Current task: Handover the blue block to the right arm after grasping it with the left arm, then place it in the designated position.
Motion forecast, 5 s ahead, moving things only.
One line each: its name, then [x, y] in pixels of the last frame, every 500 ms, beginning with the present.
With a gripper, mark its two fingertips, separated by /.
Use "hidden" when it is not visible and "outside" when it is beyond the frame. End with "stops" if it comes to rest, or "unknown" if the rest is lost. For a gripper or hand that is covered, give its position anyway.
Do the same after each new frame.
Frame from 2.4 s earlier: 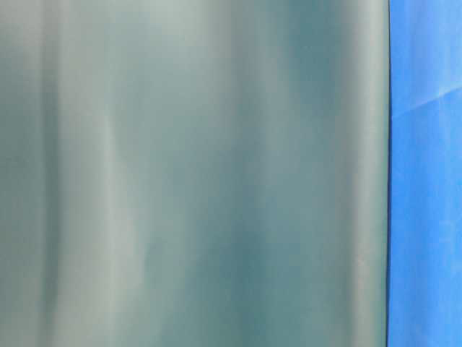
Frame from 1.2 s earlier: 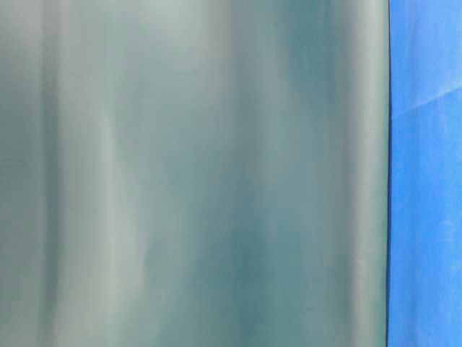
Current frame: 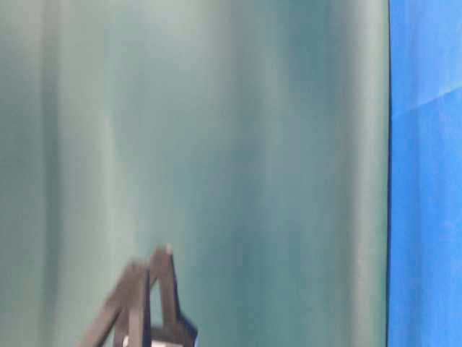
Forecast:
left gripper: [139, 263]/[165, 248] [176, 216]/[195, 211] [230, 183]/[241, 188] [288, 194]/[287, 190] [299, 199]/[295, 191] [299, 199]/[295, 192] [299, 199]/[295, 192] [348, 203]/[343, 197] outside outside outside

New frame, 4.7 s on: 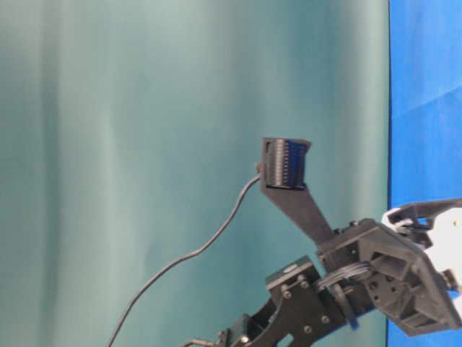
blue block: hidden hidden hidden hidden [353, 229] [222, 237] [213, 240] [213, 240] [212, 240] [177, 245] [145, 262]
left gripper: outside outside outside outside [381, 226]/[370, 225] [241, 232]/[238, 234] [232, 236]/[231, 237] [232, 236]/[231, 237] [231, 235]/[230, 237] [190, 237]/[196, 240] [146, 250]/[163, 255]

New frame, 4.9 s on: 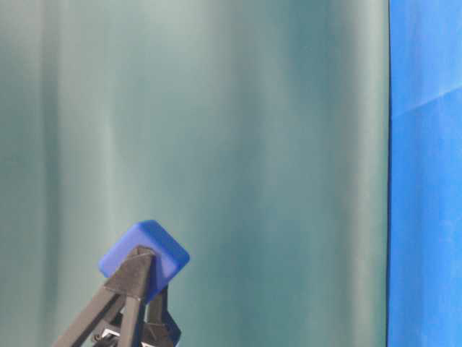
blue block: [144, 262] [145, 263] [141, 263] [139, 262] [139, 262] [138, 263] [138, 263] [138, 263] [138, 263] [135, 263] [132, 263]
left gripper: [146, 250]/[162, 254] [147, 252]/[163, 256] [143, 251]/[160, 256] [142, 251]/[159, 255] [141, 251]/[159, 255] [140, 251]/[158, 255] [139, 252]/[157, 256] [139, 252]/[157, 256] [139, 252]/[157, 256] [137, 252]/[156, 257] [135, 253]/[154, 258]
right gripper: outside outside outside [107, 20]/[178, 0] [111, 24]/[182, 0] [110, 24]/[181, 0] [110, 24]/[181, 0] [109, 46]/[180, 21] [104, 102]/[177, 74] [99, 179]/[178, 156] [94, 255]/[179, 238]

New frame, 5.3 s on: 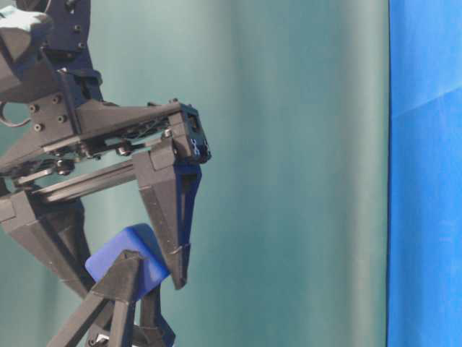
blue block: [131, 263] [130, 263] [130, 264] [132, 262] [122, 219] [111, 175] [101, 132] [104, 124] [108, 116] [111, 114] [112, 114]
left gripper: [134, 254]/[153, 258] [133, 255]/[152, 259] [133, 257]/[154, 259] [126, 263]/[161, 256] [123, 287]/[156, 273] [120, 311]/[152, 291] [117, 335]/[147, 309] stops
right gripper: [91, 301]/[180, 287] [97, 291]/[181, 286] [97, 291]/[181, 286] [99, 286]/[183, 282] [101, 248]/[172, 239] [103, 210]/[161, 195] [105, 172]/[149, 151] [119, 160]/[141, 144] [133, 149]/[134, 138] [139, 146]/[135, 137] [141, 146]/[136, 137]

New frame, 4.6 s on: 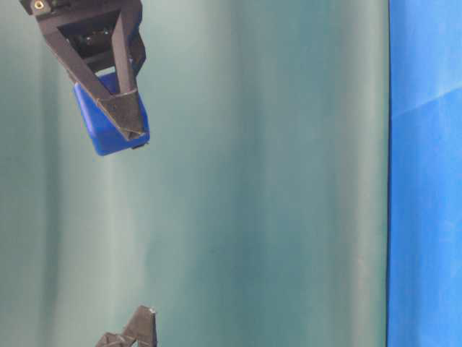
blue block: [112, 114] [113, 114] [136, 101] [160, 87] [191, 69] [201, 64] [209, 61] [307, 108] hidden hidden hidden
right gripper: [140, 146]/[136, 137] [141, 146]/[136, 137] [166, 131]/[164, 121] [191, 115]/[193, 105] [221, 94]/[226, 84] [230, 87]/[237, 77] [239, 85]/[246, 75] [341, 121]/[356, 119] outside outside outside

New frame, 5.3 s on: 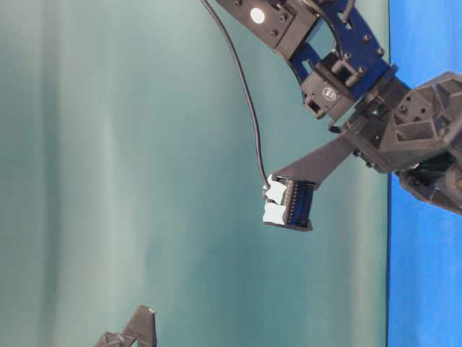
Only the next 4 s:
right gripper: outside outside outside [295, 135]/[298, 132] [259, 105]/[262, 100] [227, 84]/[227, 78] [194, 91]/[187, 82] [142, 99]/[125, 86] [145, 98]/[128, 85]

